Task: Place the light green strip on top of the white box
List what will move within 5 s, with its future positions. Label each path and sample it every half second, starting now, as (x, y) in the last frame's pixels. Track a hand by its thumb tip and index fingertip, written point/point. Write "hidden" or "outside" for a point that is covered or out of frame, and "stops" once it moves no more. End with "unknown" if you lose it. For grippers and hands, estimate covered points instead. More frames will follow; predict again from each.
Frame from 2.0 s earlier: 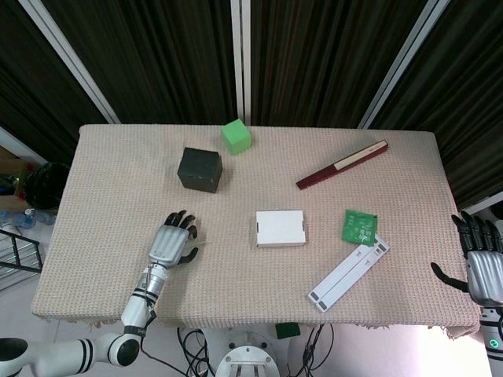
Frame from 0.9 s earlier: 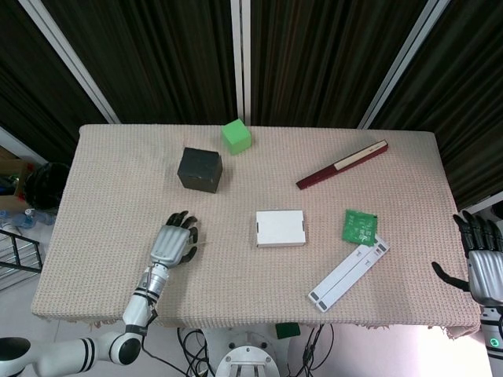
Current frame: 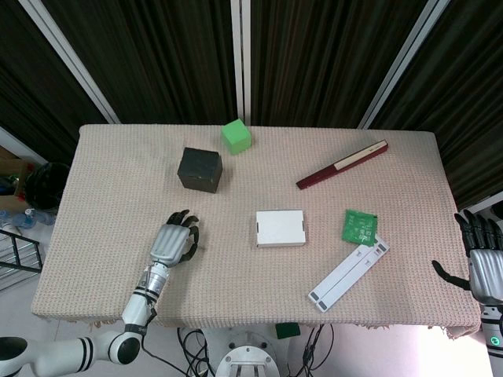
light green strip: (197, 245) (212, 244) (252, 243) (275, 234) (279, 232) (282, 231) (283, 225) stops
left robot hand: (196, 244)/(196, 242) (207, 244)/(207, 241) (247, 245)/(249, 241) (270, 232)/(272, 229) (273, 229)/(276, 226) (276, 229)/(278, 225) (275, 225)/(281, 219) (277, 225)/(288, 212) (251, 221)/(263, 199) (154, 249)/(156, 205) (127, 250)/(124, 204)
right robot hand: (433, 262)/(455, 214) (440, 262)/(464, 214) (449, 261)/(476, 216) (451, 260)/(480, 214) (453, 259)/(482, 213) (456, 258)/(486, 213) (456, 258)/(487, 213) (456, 258)/(486, 212) (443, 257)/(468, 209) (396, 243)/(375, 208) (332, 250)/(305, 222)

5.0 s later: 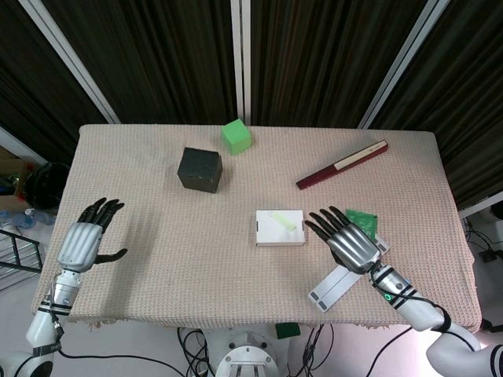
right robot hand: (332, 250)/(305, 222) (317, 250)/(296, 231) (311, 246)/(292, 227) stops

